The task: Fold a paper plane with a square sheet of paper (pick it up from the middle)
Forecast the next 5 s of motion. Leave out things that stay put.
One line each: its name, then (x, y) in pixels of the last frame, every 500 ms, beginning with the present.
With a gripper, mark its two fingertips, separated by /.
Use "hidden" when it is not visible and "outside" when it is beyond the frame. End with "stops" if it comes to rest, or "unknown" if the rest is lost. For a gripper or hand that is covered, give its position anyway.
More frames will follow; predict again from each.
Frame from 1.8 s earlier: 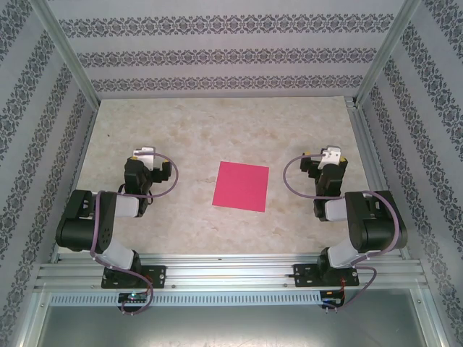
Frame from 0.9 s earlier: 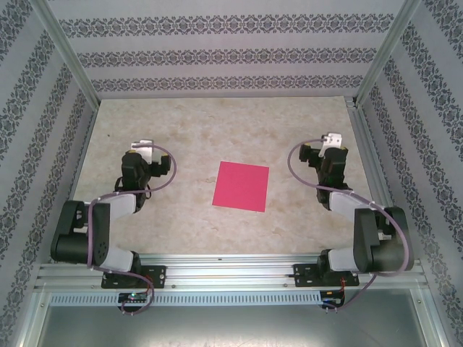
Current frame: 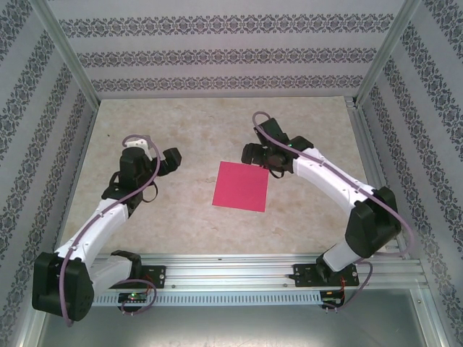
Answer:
robot's left gripper: (154, 160)/(175, 152) (152, 173)/(174, 165) (153, 174)/(176, 167) (154, 173)/(177, 167) (153, 174)/(176, 168) (153, 176)/(176, 170) (153, 175)/(176, 169) (162, 170)/(184, 165) (194, 172)/(216, 170) (204, 167)/(227, 166) (212, 169)/(234, 168)
robot's right gripper: (248, 157)/(270, 163) (227, 174)/(249, 177) (231, 180)/(251, 182) (230, 183)/(250, 186) (231, 183)/(247, 186) (233, 182)/(246, 184) (233, 175)/(243, 177) (229, 167)/(238, 171) (246, 186)/(256, 191) (254, 185)/(263, 190) (259, 185)/(269, 191)

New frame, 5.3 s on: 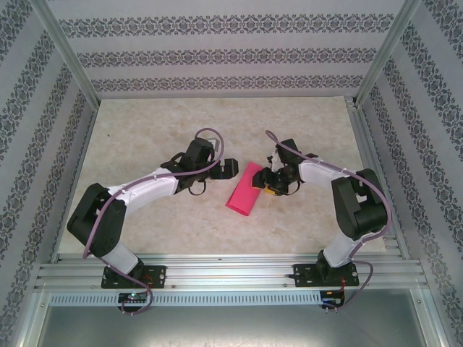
robot's left gripper: (213, 169)/(235, 168) (218, 171)/(236, 170) (219, 173)/(237, 171) (223, 176)/(237, 174) stops
robot's right gripper: (253, 187)/(264, 192) (257, 190)/(268, 194) (252, 187)/(264, 191) (251, 187)/(263, 191) (251, 187)/(263, 190) (248, 186)/(258, 189) (246, 186)/(256, 186) (247, 186)/(257, 186) (244, 184)/(255, 184) stops

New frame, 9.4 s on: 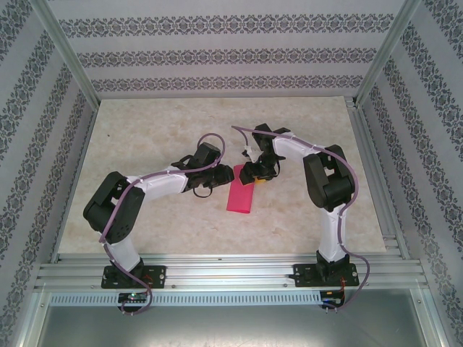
robot's left gripper: (225, 180)/(232, 178) (228, 182)/(234, 179) (226, 182)/(232, 180) (231, 184)/(235, 182) (232, 188)/(237, 186) stops
robot's right gripper: (244, 185)/(255, 184) (243, 186)/(255, 184) (243, 186)/(255, 184) (243, 186)/(255, 184) (243, 186)/(255, 184) (245, 178)/(259, 178) (242, 169)/(246, 171) (244, 178)/(248, 180) (246, 178)/(251, 181) (248, 169)/(253, 173) (248, 167)/(254, 171)

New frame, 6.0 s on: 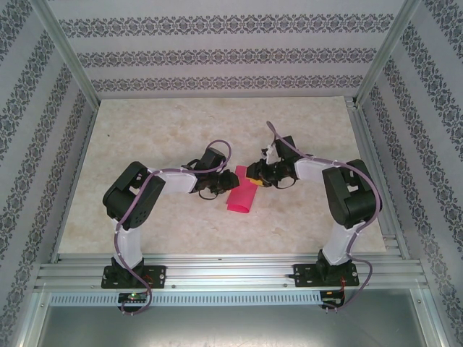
robot's right gripper: (245, 177)/(250, 181) (245, 185)/(250, 188) (243, 195)/(249, 199) (239, 204)/(245, 207) (239, 203)/(245, 207) (238, 210)/(244, 213) (243, 192)/(249, 195) (248, 196)/(255, 200) (250, 190)/(256, 193) (246, 168)/(253, 172) (248, 174)/(255, 178)

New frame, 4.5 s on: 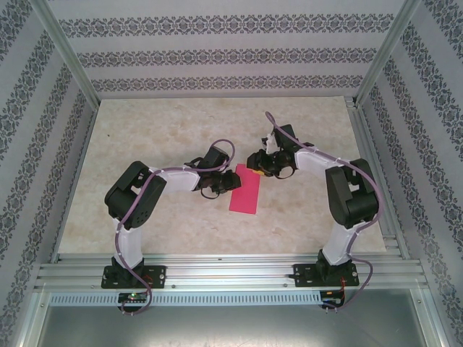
robot's right gripper: (246, 168)/(253, 172) (248, 174)/(255, 178) (249, 166)/(255, 170) (249, 162)/(256, 166) (251, 173)/(257, 177) (247, 189)/(253, 193) (245, 202)/(251, 206) (243, 207)/(250, 211) (243, 209)/(249, 213) (253, 178)/(259, 182) (250, 170)/(255, 174)

